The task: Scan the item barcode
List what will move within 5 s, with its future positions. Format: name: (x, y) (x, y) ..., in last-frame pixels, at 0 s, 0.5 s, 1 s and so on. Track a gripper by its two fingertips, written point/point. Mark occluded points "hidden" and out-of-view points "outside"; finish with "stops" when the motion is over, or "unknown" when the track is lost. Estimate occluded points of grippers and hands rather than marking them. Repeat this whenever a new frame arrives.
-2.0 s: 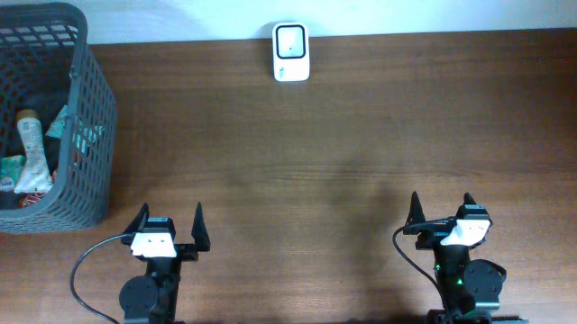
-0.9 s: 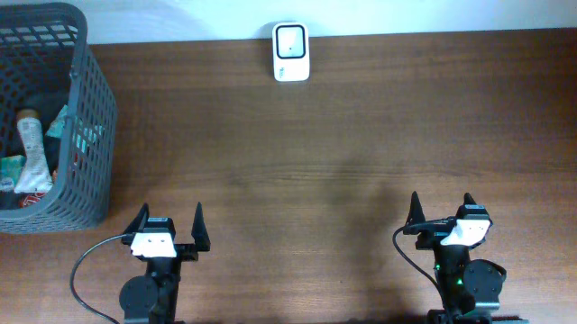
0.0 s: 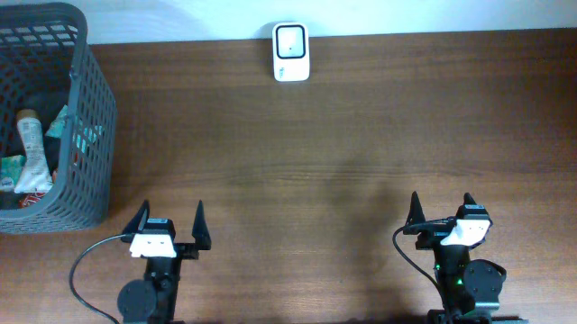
teal wipes packet: (72, 131) (72, 131) (72, 131) (72, 131) (72, 131) (72, 131) (71, 133) (47, 57) (218, 103) (307, 141) (307, 139)
robot's left gripper: (146, 205)/(196, 204) (139, 203)/(208, 228) (66, 39)/(137, 46) outside/(2, 49) outside/(11, 114) (53, 135)/(79, 117) (77, 142)/(78, 141) (3, 56)/(5, 54) (242, 104)/(243, 104) (291, 139)/(322, 139) (184, 34)/(226, 21)

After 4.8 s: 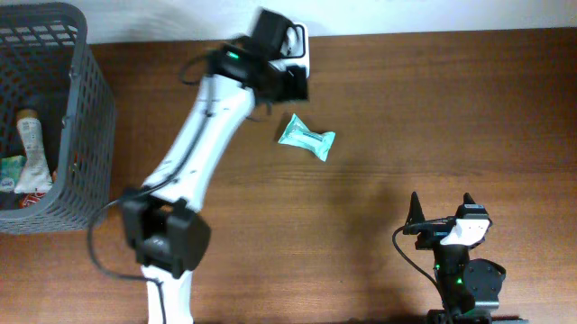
red candy bar: (50, 181) (50, 181) (50, 181) (50, 181) (50, 181) hidden hidden hidden (42, 160) (26, 115) (43, 67)
robot's left gripper: (275, 100)/(309, 96) (81, 56)/(133, 33) outside/(51, 60) (5, 107)/(55, 75) (11, 149)/(53, 116) (46, 169)/(75, 140) (61, 178)/(86, 147) (83, 175)/(86, 172) (67, 147)/(67, 147) (13, 87)/(13, 87) (28, 21)/(28, 21)

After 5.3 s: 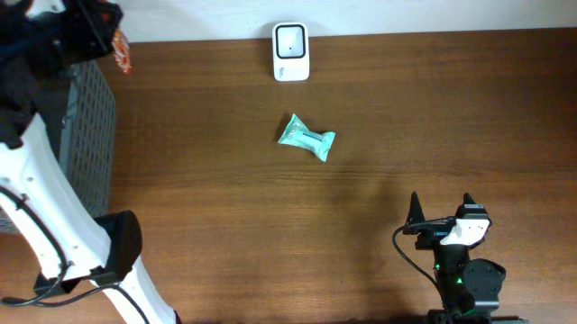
red candy bar: (117, 43) (157, 43) (216, 77) (245, 130) (246, 147) stops
white tube with gold cap: hidden hidden (32, 151) (32, 151) (32, 151) (32, 151) (32, 151) (29, 130) (26, 95) (22, 59) (244, 82)
robot's left gripper: (121, 9)/(121, 9) (165, 15)/(165, 15) (228, 63)/(228, 63) (261, 131)/(261, 131) (231, 94)/(264, 88) (87, 62)/(137, 38) outside outside/(29, 125) (34, 162)/(49, 157) (19, 69)/(22, 67) (264, 104)/(267, 104)

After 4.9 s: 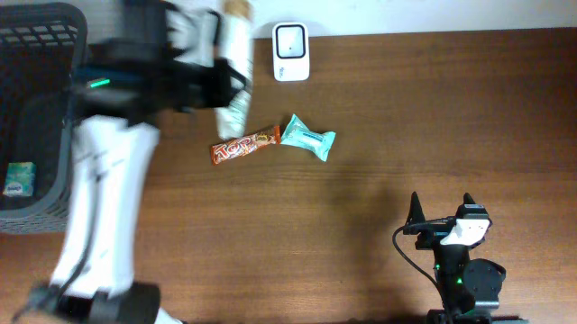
teal wipes packet: (307, 139) (309, 140) (321, 137) stops
red candy bar: (245, 145) (243, 146) (241, 145) (234, 148) stops
white tube with gold cap: (234, 70) (283, 131) (288, 131) (276, 132) stops
small green tissue pack: (19, 179) (19, 179) (19, 179) hidden hidden hidden (52, 60) (250, 110) (250, 162) (251, 172) (252, 172)
robot's left gripper: (228, 76)/(231, 76) (279, 134)/(281, 134) (275, 96)/(302, 92) outside/(3, 29) (13, 166)/(44, 161) (19, 192)/(28, 190) outside (265, 133)/(265, 133) (241, 176)/(244, 175) (160, 87)/(210, 70) (137, 89)/(187, 69)
robot's right gripper: (416, 194)/(463, 195) (416, 194)/(463, 195) (416, 194)/(463, 195) (416, 194)/(463, 195) (416, 194)/(463, 195) (416, 194)/(463, 195) (416, 194)/(463, 195) (416, 194)/(463, 195) (416, 194)/(463, 195) (418, 186)/(466, 183) (422, 127)/(469, 123)

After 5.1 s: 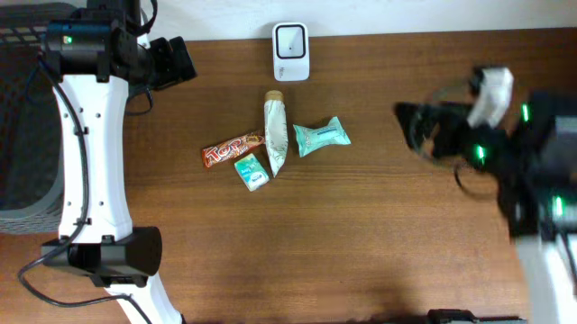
teal wipes packet: (321, 137) (321, 137) (318, 142) (307, 79) (296, 16) (340, 29) (384, 42) (517, 102) (560, 125) (569, 130) (569, 130)
red candy bar: (234, 148) (234, 148) (234, 148) (234, 148) (234, 148) (234, 148) (234, 148) (234, 148) (234, 148) (226, 150) (218, 151)
white tube with gold cap: (276, 132) (276, 132) (276, 132) (276, 132) (276, 132) (276, 132) (276, 132) (276, 132) (276, 132) (270, 134) (264, 135)
robot's right gripper: (400, 109)/(440, 108) (306, 132)/(328, 149) (315, 130)/(326, 143) (310, 103)/(310, 103) (298, 12)/(300, 13) (302, 23)/(304, 24) (356, 27)/(356, 27) (534, 89)/(561, 117) (322, 97)/(354, 104) (264, 134)/(295, 132) (262, 137)/(284, 140)

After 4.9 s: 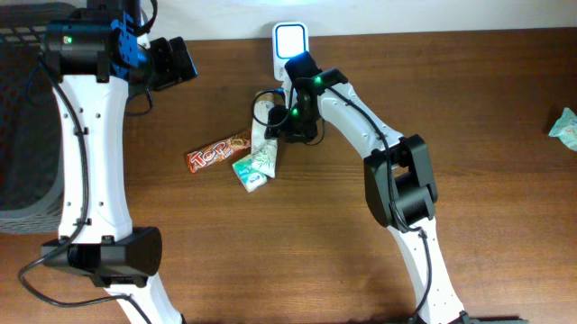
white tube with gold cap: (264, 135) (265, 129) (278, 100) (290, 26) (448, 65) hidden hidden (572, 131) stops
small green tissue pack: (250, 173) (246, 175) (239, 179) (239, 179) (239, 179) (239, 179) (239, 179) (239, 179) (241, 179) (256, 174) (292, 159)
robot's right gripper: (268, 137)/(288, 139) (260, 136)/(272, 137) (281, 90)/(281, 90) (294, 11)/(295, 11) (454, 52)/(454, 52) (542, 93)/outside (362, 100)/(385, 110) (260, 178)/(276, 173) (238, 174)/(248, 172) (289, 163)/(289, 163) (309, 137)/(328, 131)

